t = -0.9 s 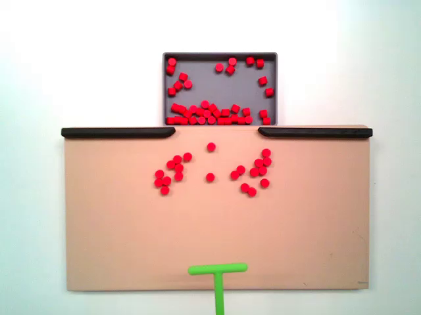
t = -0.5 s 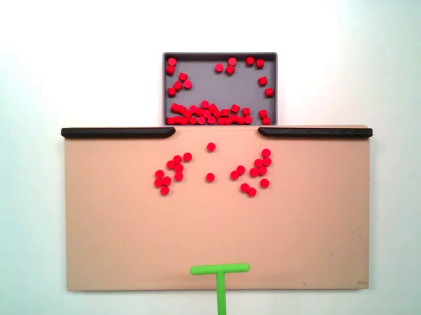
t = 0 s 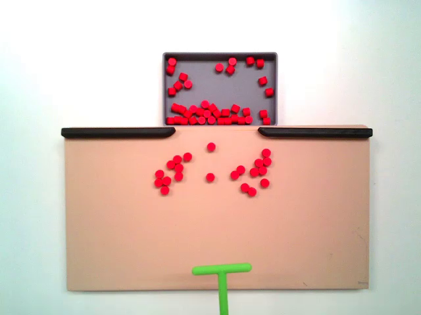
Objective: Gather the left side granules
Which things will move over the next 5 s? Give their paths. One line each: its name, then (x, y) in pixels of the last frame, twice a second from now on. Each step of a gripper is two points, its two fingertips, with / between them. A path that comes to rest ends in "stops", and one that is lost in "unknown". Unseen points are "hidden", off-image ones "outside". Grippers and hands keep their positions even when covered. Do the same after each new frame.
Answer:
green T-shaped pusher with brown handle: (224, 307) (222, 307) (224, 307) (225, 307) (218, 307) (194, 299) (165, 271) (113, 224) (95, 198) (99, 189) (105, 190)
black robot gripper: outside outside outside outside outside (151, 312)/(178, 314) (136, 277)/(151, 294) (83, 222)/(92, 248) (68, 192)/(74, 218) (74, 180)/(78, 205) (82, 180)/(84, 205)

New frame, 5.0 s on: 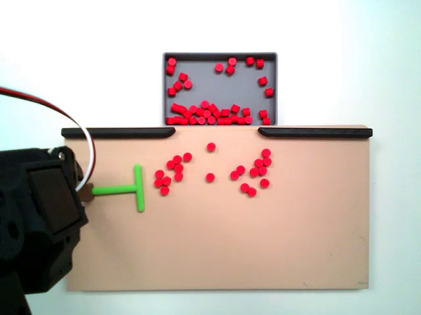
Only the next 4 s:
green T-shaped pusher with brown handle: (105, 190) (119, 185) (134, 179) (153, 176) (125, 179) (132, 204) (182, 239) (223, 268) (226, 267)
red cylindrical granule: (187, 157) (187, 157) (187, 157) (198, 152) (202, 150) stops
red cylindrical granule: (177, 159) (178, 159) (178, 159) (190, 156) (196, 155) stops
red cylindrical granule: (170, 165) (171, 164) (172, 164) (189, 163) (197, 163) stops
red cylindrical granule: (179, 168) (179, 168) (180, 168) (196, 167) (204, 167) stops
red cylindrical granule: (178, 177) (181, 177) (183, 177) (197, 176) (204, 175) stops
red cylindrical granule: (159, 174) (166, 173) (172, 173) (189, 172) (197, 171) stops
red cylindrical granule: (159, 182) (166, 182) (173, 182) (189, 180) (197, 180) stops
red cylindrical granule: (166, 180) (174, 183) (181, 185) (195, 186) (201, 187) stops
red cylindrical granule: (164, 190) (169, 191) (173, 192) (190, 194) (199, 195) stops
black robot gripper: (82, 180)/(84, 205) (98, 175)/(99, 199) (114, 169)/(114, 192) (135, 165)/(137, 189) (103, 172)/(107, 196) (109, 206)/(120, 226) (165, 256)/(186, 264) (210, 295)/(239, 295) (210, 294)/(239, 295)

